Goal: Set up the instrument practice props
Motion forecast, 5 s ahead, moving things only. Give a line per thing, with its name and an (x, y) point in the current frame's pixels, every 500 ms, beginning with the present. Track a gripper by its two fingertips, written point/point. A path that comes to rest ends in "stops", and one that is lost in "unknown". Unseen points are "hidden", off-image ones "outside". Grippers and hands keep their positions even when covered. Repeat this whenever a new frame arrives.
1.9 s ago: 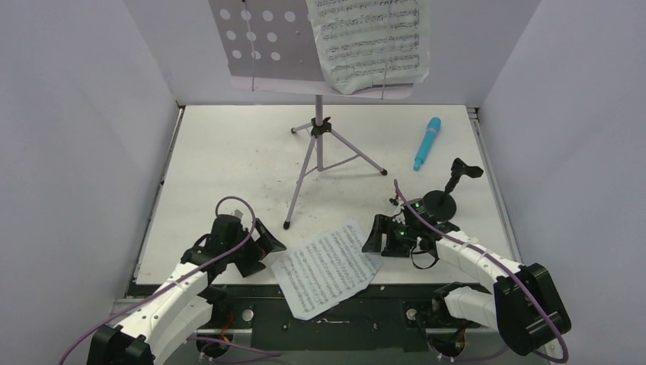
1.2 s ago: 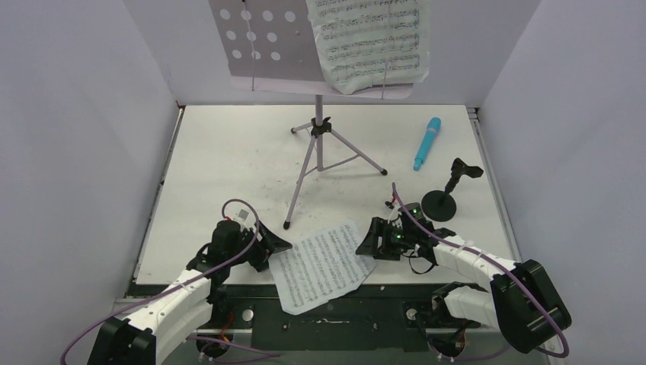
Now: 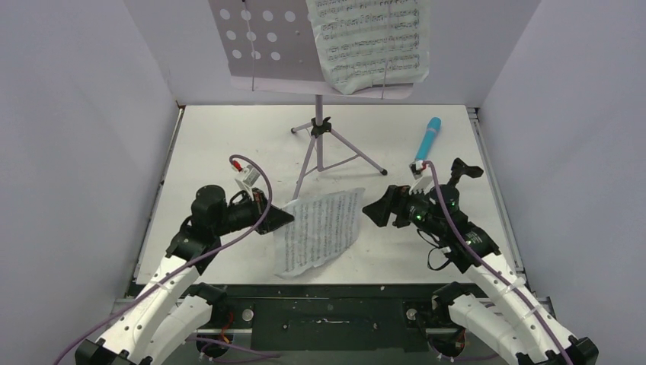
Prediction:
white sheet music page: (318, 231) (322, 221) (326, 212) (326, 215) (325, 221) (325, 227) (324, 234) (325, 241) (330, 246) (342, 221) (346, 192)
robot's left gripper: (293, 216)/(293, 216) (293, 210)/(293, 211) (289, 208)/(290, 210) (289, 209)/(290, 210) (290, 210)/(290, 211) (294, 216)/(295, 217) (297, 222)/(297, 223) (298, 226)/(298, 227) (294, 214)/(299, 233) (252, 191)/(279, 206) (274, 207)/(293, 215)
robot's right gripper: (364, 208)/(384, 204) (369, 187)/(392, 178) (368, 182)/(391, 168) (366, 182)/(388, 165) (360, 187)/(380, 169) (345, 202)/(363, 181) (329, 219)/(343, 197) (314, 239)/(322, 223) (318, 230)/(319, 228) (341, 208)/(343, 207) (353, 174)/(354, 174)

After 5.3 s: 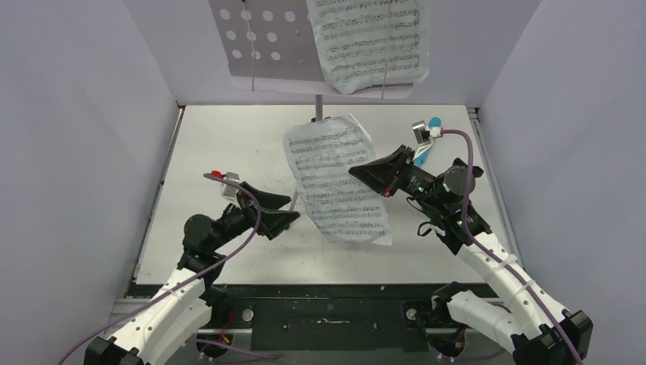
white sheet music page: (338, 181) (329, 183) (319, 188) (312, 192) (316, 206) (313, 201) (289, 175) (279, 163) (281, 162) (295, 170) (317, 200)
robot's left gripper: (290, 198)/(299, 211) (301, 189)/(302, 200) (304, 191)/(304, 192) (300, 195)/(300, 196) (303, 207)/(303, 208) (299, 201)/(299, 203) (273, 182)/(274, 183) (262, 171)/(263, 172) (262, 169)/(263, 179) (259, 178)/(278, 191) (246, 190)/(274, 210)
robot's right gripper: (350, 168)/(351, 167) (343, 172)/(344, 171) (339, 181)/(339, 179) (337, 194)/(347, 184) (342, 210)/(353, 196) (343, 211)/(351, 199) (338, 199)/(341, 189) (324, 194)/(323, 185) (321, 180)/(321, 178) (336, 175)/(337, 173) (346, 202)/(347, 200)

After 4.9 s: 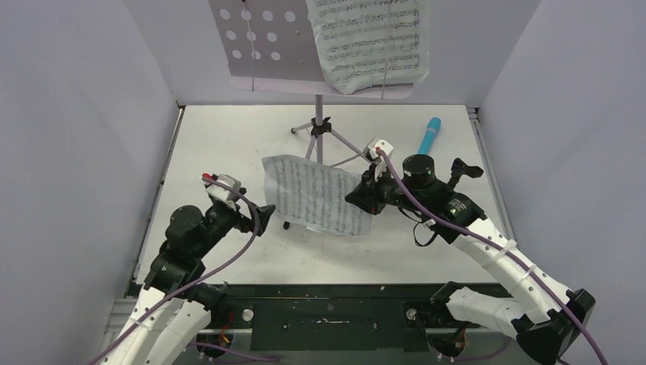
white sheet music page: (316, 196) (321, 215) (316, 224) (310, 233) (306, 233) (305, 218) (305, 202) (303, 194) (301, 193) (301, 191) (306, 183)
robot's left gripper: (246, 189)/(275, 205) (262, 198)/(278, 231) (286, 211)/(288, 249) (294, 231)/(293, 249) (295, 239)/(295, 240) (299, 229)/(299, 230) (293, 197)/(293, 199) (281, 189)/(281, 190) (280, 188)/(281, 189) (280, 188)/(281, 190) (275, 172)/(283, 197)
robot's right gripper: (345, 197)/(346, 195) (326, 225)/(327, 223) (316, 243)/(317, 240) (315, 238)/(316, 236) (312, 237)/(315, 231) (339, 201)/(357, 186) (353, 191)/(367, 181) (335, 205)/(339, 188) (321, 205)/(323, 195) (320, 198)/(320, 196) (321, 196)/(322, 194)

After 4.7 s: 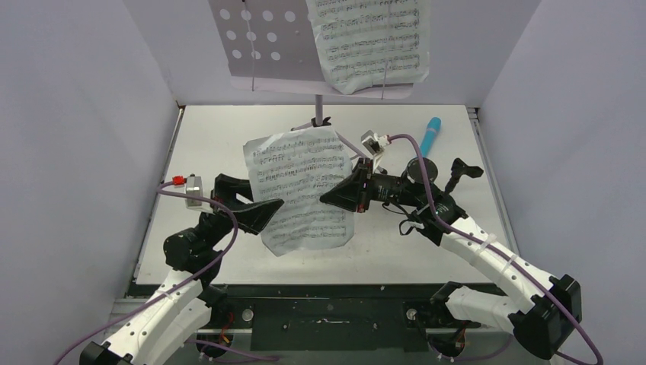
white sheet music page: (302, 190) (311, 177) (318, 153) (319, 118) (320, 85) (326, 60) (324, 41) (319, 31) (309, 29) (303, 29) (291, 31)
robot's left gripper: (279, 180)/(282, 196) (273, 172)/(286, 191) (258, 154)/(285, 171) (234, 125)/(269, 137) (222, 86)/(255, 91) (228, 55)/(247, 57) (239, 43)/(249, 42) (246, 41)/(253, 41) (253, 40)/(254, 40) (251, 43)/(252, 43) (252, 45)/(253, 45)
robot's right gripper: (320, 197)/(321, 196) (323, 192)/(324, 191) (330, 169)/(331, 167) (324, 145)/(326, 144) (330, 113)/(331, 111) (332, 86)/(334, 84) (331, 59)/(334, 58) (325, 47)/(328, 45) (316, 42)/(319, 41) (312, 41)/(315, 40) (305, 42)/(308, 40)

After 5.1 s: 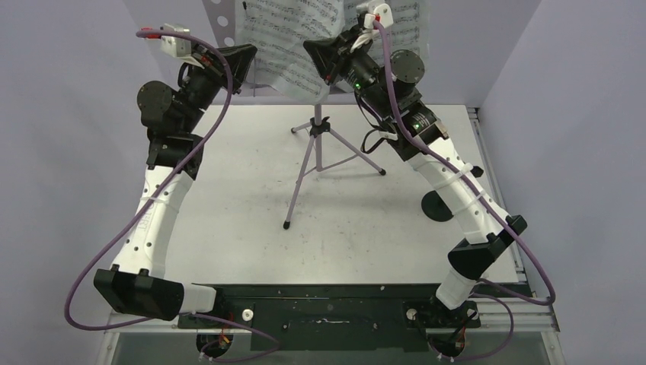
white sheet music page: (290, 31) (277, 35) (267, 38) (267, 38) (266, 38) (266, 37) (268, 34) (272, 31) (264, 30) stops
robot's left gripper: (253, 45)/(254, 46) (256, 46)/(257, 47) (260, 48)/(261, 49) (256, 48)/(268, 54) (255, 49)/(266, 54) (259, 54)/(262, 55) (260, 54)/(262, 55) (261, 55)/(263, 56) (263, 56)/(264, 57) (265, 58)/(267, 60) (259, 61)/(270, 68)
robot's right gripper: (304, 42)/(306, 41) (291, 44)/(294, 42) (278, 52)/(281, 50) (277, 66)/(288, 60) (291, 82)/(299, 77) (296, 80)/(299, 79) (302, 65)/(305, 64) (295, 64)/(298, 62) (297, 64)/(300, 62) (297, 64)/(300, 62) (294, 87)/(303, 81)

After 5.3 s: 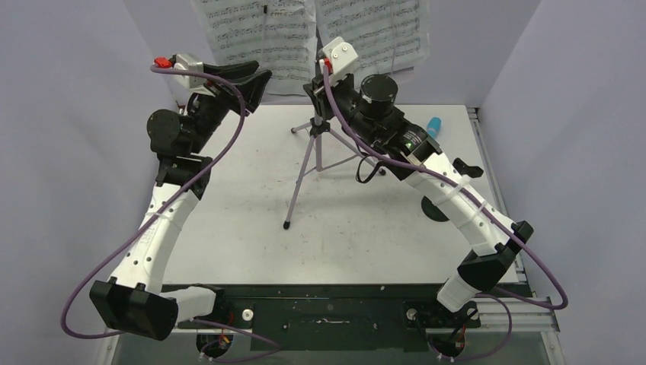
black microphone stand: (447, 193) (447, 193) (447, 193) (447, 193) (447, 193) (447, 193) (447, 193) (447, 193) (442, 192) (431, 189) (420, 194)
robot's left gripper: (258, 62)/(269, 69) (250, 74)/(268, 85) (232, 114)/(264, 135) (241, 173)/(269, 187) (245, 199)/(271, 208) stops
robot's right gripper: (303, 86)/(307, 82) (302, 95)/(317, 84) (308, 119)/(340, 95) (314, 178)/(339, 160) (350, 171)/(376, 165) (396, 130)/(424, 136) (444, 135)/(472, 151) (470, 157)/(496, 178) (459, 156)/(478, 175) (449, 154)/(456, 161) (421, 153)/(428, 159)

